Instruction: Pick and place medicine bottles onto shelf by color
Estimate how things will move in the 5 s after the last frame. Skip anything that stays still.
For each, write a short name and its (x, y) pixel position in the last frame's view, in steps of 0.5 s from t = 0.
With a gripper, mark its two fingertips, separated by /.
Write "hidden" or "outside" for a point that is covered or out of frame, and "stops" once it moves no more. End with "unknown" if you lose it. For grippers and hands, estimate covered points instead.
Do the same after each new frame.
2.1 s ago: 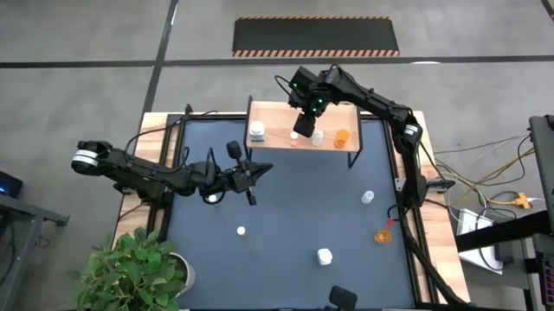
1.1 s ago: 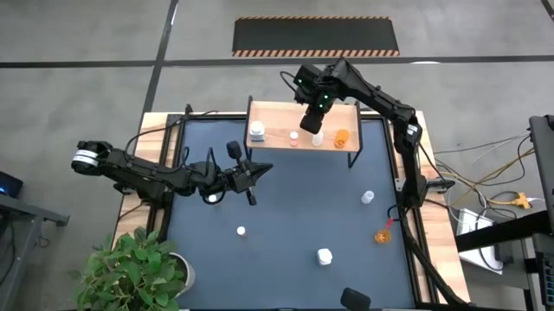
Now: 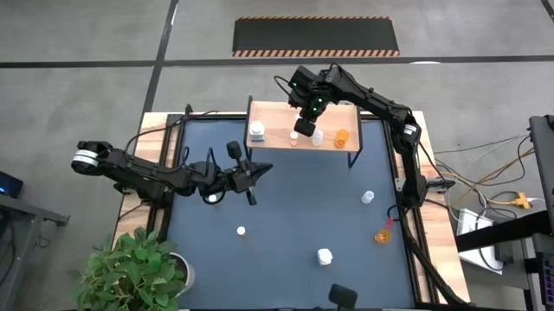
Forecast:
robot's right gripper: (304, 116)/(304, 116) (303, 119)/(303, 119) (301, 119)/(301, 119) (299, 121)/(299, 121) (303, 117)/(303, 117) (295, 113)/(295, 113) (295, 118)/(295, 118) (295, 116)/(295, 116) (304, 119)/(304, 119) (314, 154)/(314, 154) (321, 190)/(321, 190)

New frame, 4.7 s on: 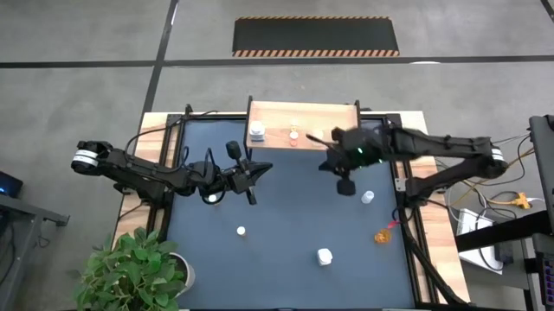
large white bottle: (324, 257) (324, 257) (324, 257) (324, 257) (318, 251) (312, 245) (308, 242) (307, 243) (306, 244) (305, 246) (304, 248)
robot's left gripper: (272, 165)/(272, 165) (273, 169)/(273, 169) (273, 173)/(273, 173) (280, 192)/(280, 192) (297, 229)/(297, 229) (293, 245)/(293, 245) (290, 241)/(290, 241) (282, 226)/(282, 226) (272, 219)/(272, 219) stops
robot's right gripper: (318, 168)/(318, 168) (323, 200)/(323, 200) (332, 231)/(332, 231) (344, 259)/(344, 259) (334, 264)/(334, 264) (306, 256)/(306, 256) (310, 249)/(310, 247) (304, 248)/(310, 236) (301, 249)/(312, 237) (301, 251)/(314, 240) (306, 249)/(313, 241)

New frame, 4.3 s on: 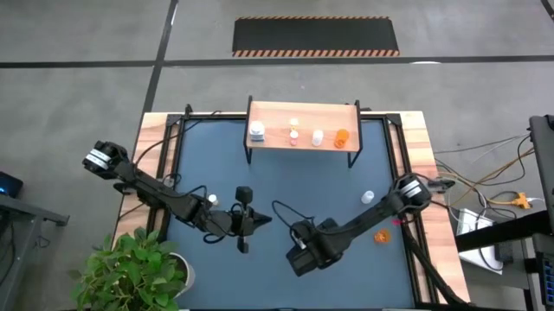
large white bottle: (306, 244) (305, 247) (304, 250) (303, 252) (305, 242) (305, 236) (303, 233) (303, 232) (303, 232) (297, 212) (281, 166)
robot's left gripper: (271, 219)/(271, 219) (270, 219)/(270, 219) (270, 222)/(270, 222) (274, 226)/(274, 226) (282, 227)/(280, 239) (298, 220)/(295, 238) (303, 226)/(299, 244) (303, 228)/(300, 239) (303, 227)/(300, 240) (301, 218)/(299, 230) (285, 158)/(287, 170)
robot's right gripper: (299, 249)/(312, 237) (303, 250)/(315, 240) (307, 260)/(310, 248) (304, 262)/(300, 250) (308, 250)/(299, 240) (308, 238)/(299, 228) (308, 238)/(299, 229) (308, 238)/(299, 228) (310, 240)/(296, 225) (315, 228)/(304, 214) (322, 204)/(317, 188)

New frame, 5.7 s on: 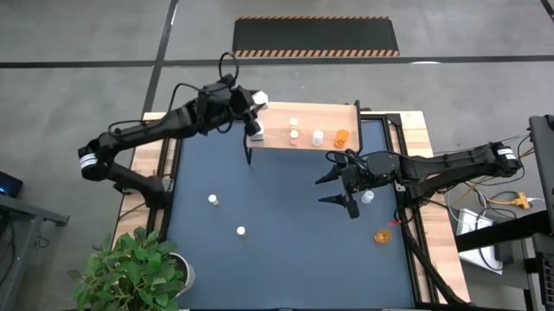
large white bottle: (259, 101) (256, 103) (258, 111) stops
robot's left gripper: (259, 94)/(264, 103) (257, 96)/(262, 105) (258, 105)/(262, 114) (258, 107)/(263, 116) (259, 108)/(263, 116) (258, 106)/(263, 117) (258, 102)/(264, 116) (247, 95)/(252, 103) (246, 103)/(246, 104) (250, 110)/(250, 111) (249, 110)/(249, 110)

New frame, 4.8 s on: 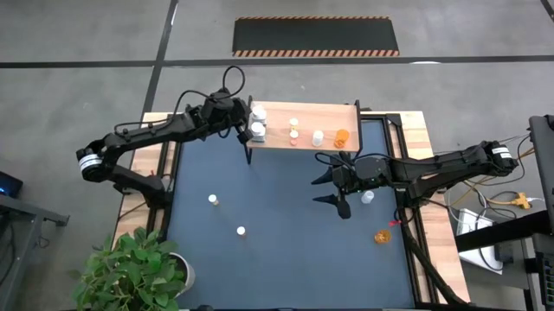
robot's left gripper: (250, 111)/(250, 111) (247, 118)/(247, 119) (252, 128)/(252, 128) (250, 126)/(250, 126) (256, 131)/(256, 131) (253, 132)/(253, 132) (247, 132)/(247, 132) stops
robot's right gripper: (313, 198)/(311, 183) (313, 198)/(311, 184) (313, 198)/(311, 184) (313, 198)/(311, 184) (298, 176)/(298, 170) (279, 135)/(279, 135) (272, 125)/(272, 125) (269, 126)/(269, 126) stops

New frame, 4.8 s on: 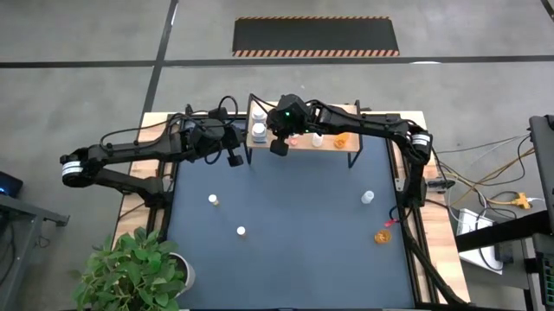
robot's left gripper: (247, 131)/(247, 131) (247, 132)/(247, 132) (250, 141)/(250, 141) (254, 157)/(254, 157) (256, 166)/(256, 166) stops
robot's right gripper: (267, 126)/(267, 126) (271, 123)/(271, 123) (278, 155)/(278, 155) (269, 192)/(269, 192) (260, 216)/(259, 215) (252, 233)/(249, 221) (242, 239)/(239, 225) (240, 236)/(238, 224) (240, 234)/(239, 226) (240, 233)/(239, 227) (250, 226)/(249, 220)

